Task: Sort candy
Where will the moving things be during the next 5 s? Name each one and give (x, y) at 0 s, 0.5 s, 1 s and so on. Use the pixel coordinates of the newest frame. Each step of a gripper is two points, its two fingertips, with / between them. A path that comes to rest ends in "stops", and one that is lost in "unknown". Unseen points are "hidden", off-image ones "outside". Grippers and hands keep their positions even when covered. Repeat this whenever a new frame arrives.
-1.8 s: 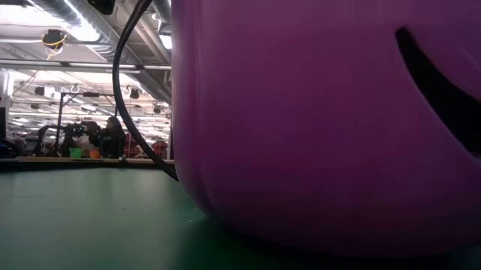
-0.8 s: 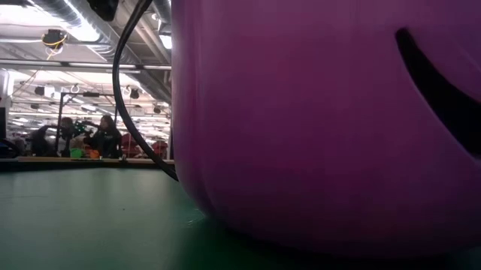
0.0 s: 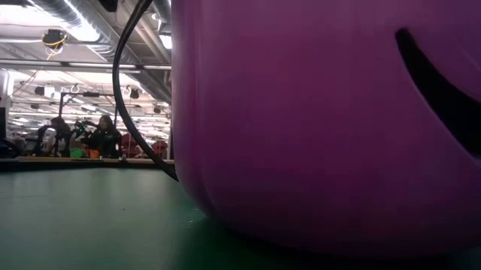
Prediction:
robot's right gripper: (380, 80)/(382, 81) (381, 93)/(388, 97) (377, 91)/(392, 100) (369, 69)/(382, 80) (338, 39)/(346, 56) (328, 37)/(335, 57) (326, 31)/(332, 51) (319, 19)/(324, 42) (312, 13)/(315, 39) outside/(321, 28) outside/(323, 22)

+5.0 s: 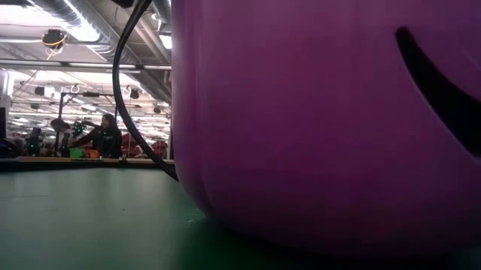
robot's left gripper: outside outside outside outside (11, 200)/outside (14, 155)/outside outside outside outside outside outside
robot's right gripper: outside/(323, 22) outside/(319, 27) outside/(319, 26) outside/(319, 27) outside/(319, 27) outside/(319, 27) outside/(305, 2) outside outside outside outside

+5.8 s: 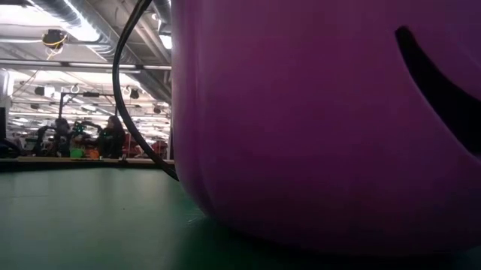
robot's left gripper: outside outside outside outside outside outside (91, 6)/(91, 6) (88, 2)/(88, 2) stops
robot's right gripper: (233, 23)/(234, 26) (295, 49)/(296, 51) (388, 81)/(389, 81) (379, 76)/(395, 82) (383, 21)/(383, 24) (388, 29)/(388, 29) (393, 45)/(393, 45) (406, 44)/(406, 44) (400, 46)/(400, 46) stops

